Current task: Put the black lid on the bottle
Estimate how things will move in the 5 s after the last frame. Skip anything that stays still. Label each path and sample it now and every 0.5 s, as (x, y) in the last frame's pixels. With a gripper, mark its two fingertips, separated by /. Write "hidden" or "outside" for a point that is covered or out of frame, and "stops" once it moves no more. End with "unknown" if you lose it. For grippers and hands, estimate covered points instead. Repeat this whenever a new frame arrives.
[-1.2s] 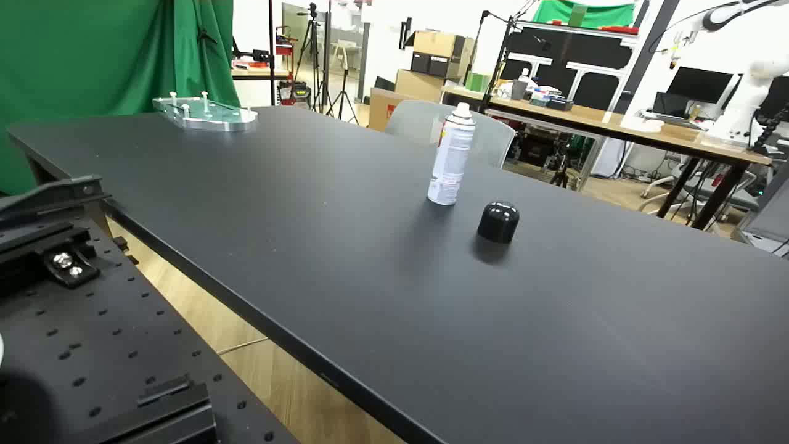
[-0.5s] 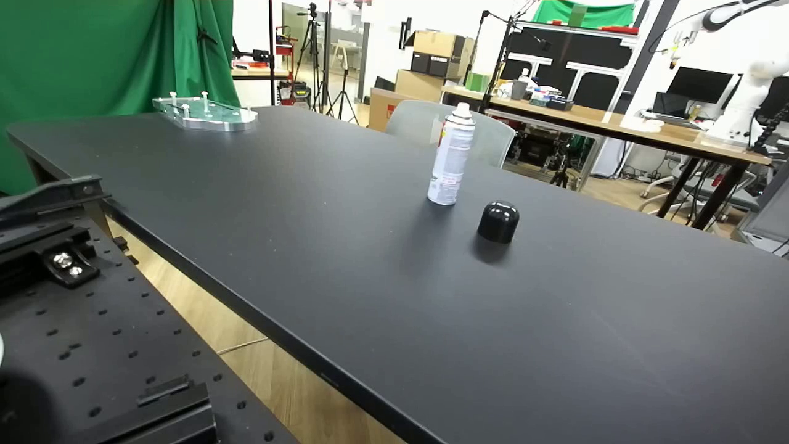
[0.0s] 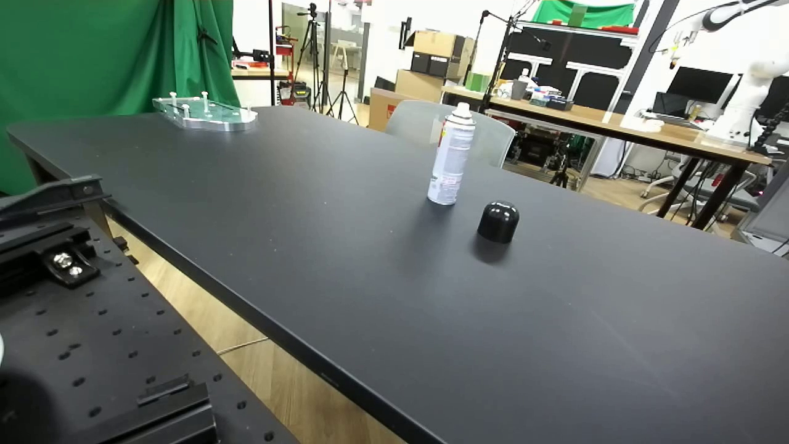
black lid: (498, 222) (498, 222) (498, 222) (498, 222) (498, 222) (498, 222) (498, 222) (498, 222) (496, 213) (493, 171) (489, 110)
gripper: outside (657, 56)/(556, 61) (614, 106)/(531, 105) (594, 131)/(521, 132) (550, 177)/(488, 170) (552, 192)/(493, 185) (546, 206)/(489, 198) (530, 228)/(480, 221) (516, 223)/(485, 222) (511, 182)/(480, 182) (513, 110)/(477, 112)

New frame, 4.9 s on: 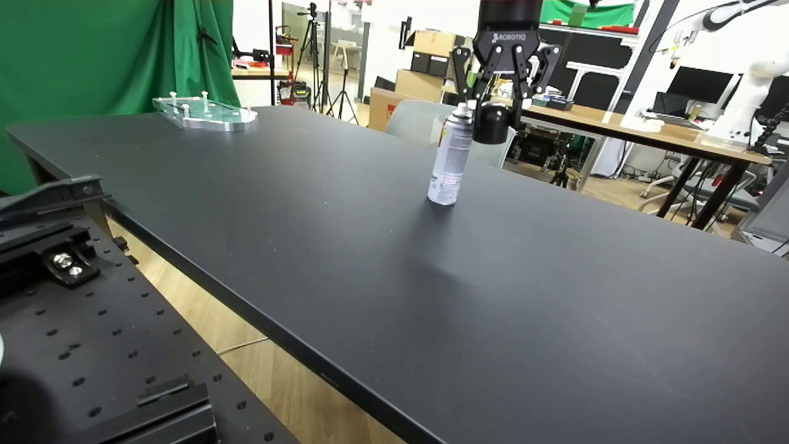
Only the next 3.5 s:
black lid: (491, 125) (486, 71) (478, 57) (478, 65) (474, 87) (469, 98) (466, 106) (467, 111)
gripper: (512, 128)/(478, 129) (509, 73)/(472, 75) (496, 59)/(460, 60) (500, 65)/(465, 64) (494, 91)/(462, 89) (487, 102)/(456, 99) (489, 103)/(455, 100) (502, 99)/(447, 94)

